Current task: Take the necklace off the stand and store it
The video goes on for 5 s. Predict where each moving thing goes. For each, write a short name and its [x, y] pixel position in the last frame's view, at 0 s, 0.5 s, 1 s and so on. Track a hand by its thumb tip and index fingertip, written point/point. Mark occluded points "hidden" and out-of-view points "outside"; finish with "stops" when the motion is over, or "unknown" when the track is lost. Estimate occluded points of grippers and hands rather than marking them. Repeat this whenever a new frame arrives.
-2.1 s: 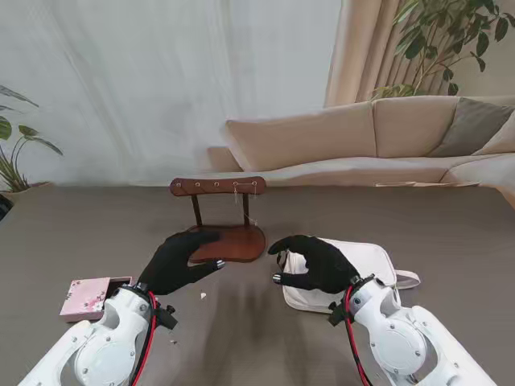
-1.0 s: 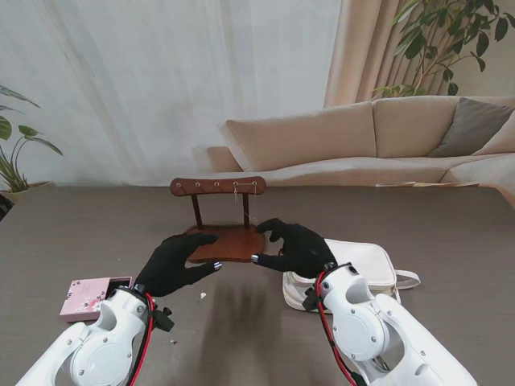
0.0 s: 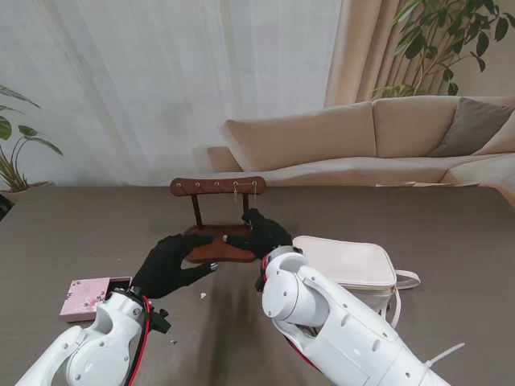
left hand: [216, 266]/[213, 239] [218, 266]/[215, 240] [219, 267]/[216, 241] [222, 267]/[220, 242] [223, 268]/[222, 243] [224, 268]/[224, 244] [228, 269]/[226, 249] [229, 269]/[228, 250] [230, 270]/[229, 251] stops
right hand: [224, 238]/[243, 217] [228, 224]/[255, 206] [230, 218]/[258, 203] [231, 217]/[254, 207] [232, 215]/[251, 208] [233, 212]/[248, 207] [231, 211]/[254, 206] [230, 210]/[257, 203] [230, 210]/[247, 205] [233, 208]/[244, 205] [236, 203]/[244, 200]

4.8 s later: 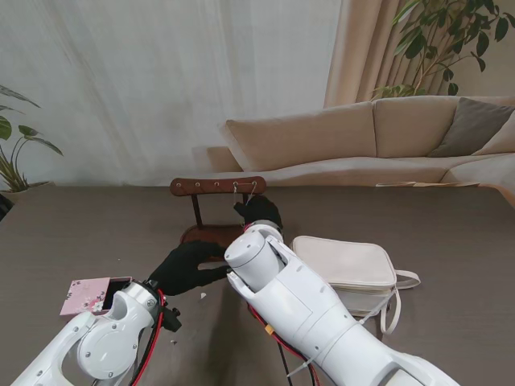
thin silver necklace: [244, 199] [244, 197] [242, 196] [241, 195] [238, 193] [233, 194] [232, 198] [239, 207] [245, 228] [251, 241] [249, 252]
left hand: [232, 270]/[230, 253] [233, 270]/[231, 254] [233, 271]/[231, 255] [233, 271]/[231, 256] [231, 271]/[229, 256] [228, 272]/[227, 256] [226, 272]/[224, 256] [229, 272]/[226, 256] [230, 274]/[227, 258] [211, 287]/[209, 262] [165, 305]/[166, 264]
right hand: [235, 205]/[244, 203] [239, 197]/[244, 195] [242, 186]/[248, 185] [242, 177]/[247, 177] [234, 173]/[241, 173] [223, 169]/[231, 171] [219, 171]/[229, 172] [225, 179]/[235, 179] [233, 199]/[243, 197] [236, 215]/[247, 211] [238, 226]/[249, 223]

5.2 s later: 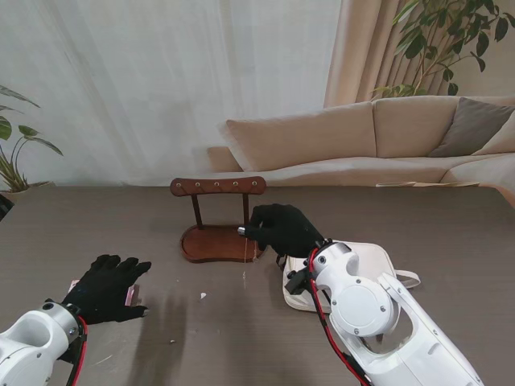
thin silver necklace: [249, 257] [255, 255] [256, 258] [256, 260] [255, 261] [257, 260] [258, 261] [254, 265] [253, 267] [244, 265] [227, 261]
pink floral jewelry box: [97, 298] [97, 298] [97, 298] [98, 299] [99, 299] [104, 297] [112, 297] [119, 301] [126, 312] [150, 295] [177, 282]
left hand: [148, 311]/[150, 265] [114, 325]/[119, 270] [93, 324]/[100, 271] [93, 323]/[101, 272] [95, 324]/[104, 273] [101, 323]/[107, 274] [111, 321]/[113, 272] [124, 327]/[120, 275] [126, 341]/[127, 285] [146, 325]/[153, 267] [167, 311]/[178, 253]
right hand: [239, 230]/[249, 227] [240, 235]/[250, 232] [241, 237]/[251, 234] [242, 238]/[252, 234] [242, 238]/[252, 235] [243, 238]/[253, 235] [245, 236]/[255, 233] [244, 238]/[255, 234] [242, 240]/[253, 236] [232, 237]/[244, 234] [212, 234]/[224, 231]

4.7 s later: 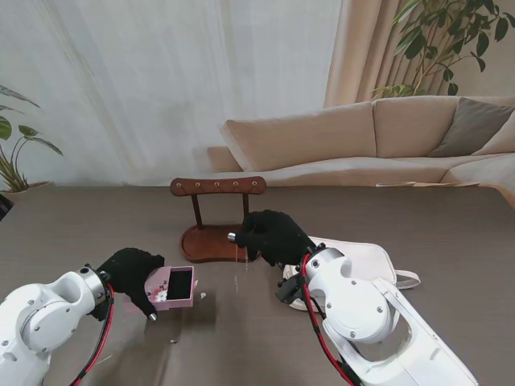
thin silver necklace: [241, 265] [216, 259] [216, 264] [217, 268] [218, 265] [219, 264] [219, 262] [220, 260] [221, 259] [222, 259] [224, 262]
pink floral jewelry box: [160, 289] [190, 277] [200, 273] [206, 270] [204, 266] [204, 264] [204, 261] [204, 260] [205, 259] stops
left hand: [154, 318]/[163, 260] [177, 306]/[190, 248] [187, 302]/[198, 243] [194, 298]/[204, 239] [193, 296]/[207, 236] [193, 294]/[207, 234] [192, 292]/[207, 231] [192, 291]/[209, 229] [193, 290]/[210, 228] stops
right hand: [229, 236]/[241, 233] [199, 232]/[211, 229] [196, 238]/[208, 233] [197, 244]/[208, 239] [205, 250]/[213, 242] [214, 251]/[216, 241] [217, 253]/[215, 241] [221, 253]/[216, 240] [225, 249]/[218, 238] [226, 244]/[221, 237] [230, 242]/[221, 231]

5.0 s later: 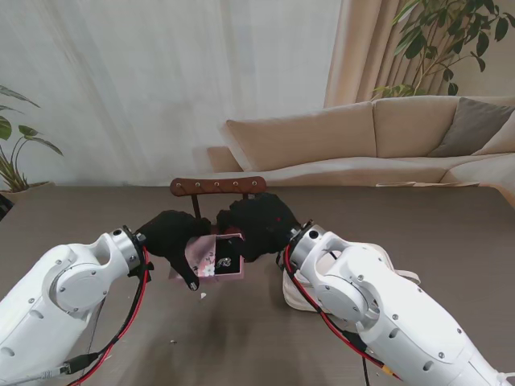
pink floral jewelry box: [208, 257] [208, 256] [207, 253] [202, 253] [202, 254] [202, 254] [201, 254] [201, 256] [200, 257] stops
white zippered bag: [340, 276] [340, 276] [340, 276] [340, 276] [340, 276] [340, 276] [340, 276] [340, 276] [338, 277] [337, 277] [327, 277]
left hand: [195, 289]/[211, 224] [196, 287]/[209, 223] [200, 282]/[211, 219] [203, 280]/[213, 218] [204, 281]/[212, 219] [203, 282]/[211, 219] [202, 283]/[210, 220] [201, 285]/[209, 221] stops
right hand: [230, 242]/[221, 231] [254, 233]/[250, 224] [246, 253]/[242, 241] [232, 264]/[229, 250] [242, 252]/[239, 238] [275, 259]/[274, 236] [309, 275]/[306, 239] [322, 289]/[316, 243] [321, 291]/[313, 246] [318, 288]/[308, 248] [304, 277]/[292, 250]

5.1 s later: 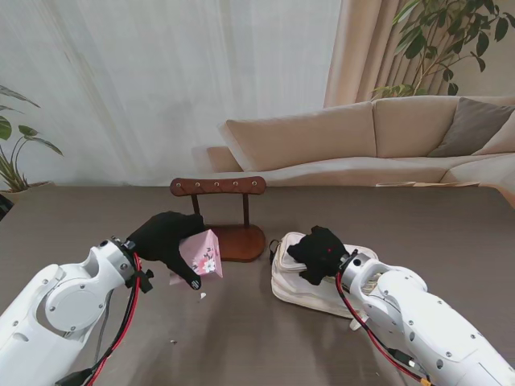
pink floral jewelry box: [196, 257] [193, 258] [189, 259] [186, 259] [183, 261] [183, 261] [184, 261] [186, 260] [188, 260] [191, 259] [194, 258]
white zippered bag: [325, 277] [310, 280] [292, 286] [272, 292] [254, 298] [253, 301] [253, 301] [253, 300] [253, 298] [253, 297] [253, 294]
left hand: [197, 287]/[203, 221] [195, 288]/[200, 221] [191, 290]/[195, 221] [187, 291]/[191, 221] [185, 292]/[188, 223] [185, 292]/[188, 223] [186, 292]/[189, 223] [188, 290]/[192, 222] [191, 289]/[195, 221] [192, 288]/[198, 221] [196, 287]/[201, 220]
right hand: [301, 274]/[288, 250] [285, 280]/[272, 257] [265, 288]/[252, 263] [243, 294]/[232, 270] [226, 301]/[214, 275] [231, 312]/[219, 279] [248, 307]/[233, 273] [256, 300]/[248, 276] [260, 289]/[256, 276] [259, 273]/[255, 260] [256, 256]/[253, 243]

